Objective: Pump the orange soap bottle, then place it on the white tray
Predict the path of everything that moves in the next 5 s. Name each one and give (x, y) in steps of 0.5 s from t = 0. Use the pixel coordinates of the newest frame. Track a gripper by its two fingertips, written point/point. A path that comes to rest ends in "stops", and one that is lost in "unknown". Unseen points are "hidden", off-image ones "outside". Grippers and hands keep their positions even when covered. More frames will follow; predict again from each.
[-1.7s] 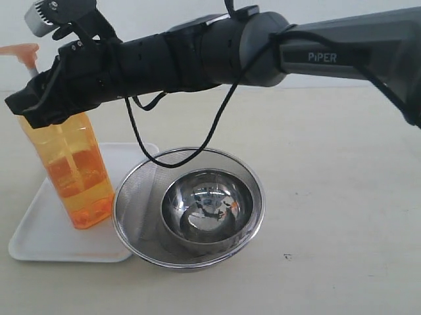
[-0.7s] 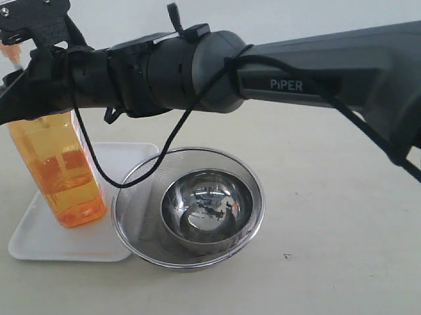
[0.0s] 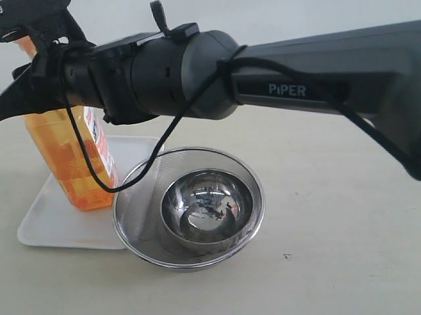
robot's right gripper: (26, 80)/(52, 68) (43, 70)/(70, 61) (44, 68)/(72, 60) (37, 71)/(65, 62) (39, 69)/(73, 60) (27, 57)/(72, 47) (20, 61)/(79, 50) outside outside outside (252, 64)/(252, 64)

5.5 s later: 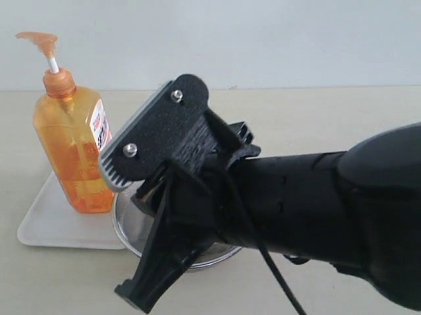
steel mesh strainer: (188, 208) (188, 208) (188, 208) (188, 208) (190, 205) (194, 194) (195, 188) (195, 186) stops
small steel bowl: (207, 209) (207, 209) (207, 209) (207, 208) (208, 206) (211, 196) (212, 191) stops
robot's right gripper: (138, 198)/(138, 198) (125, 290)/(125, 290) (179, 296)/(179, 296) (172, 300)/(172, 300) (171, 282)/(171, 282) (177, 264)/(177, 264) (175, 251)/(175, 251) (169, 224)/(169, 224) (210, 94)/(210, 94) (345, 5)/(345, 5) outside

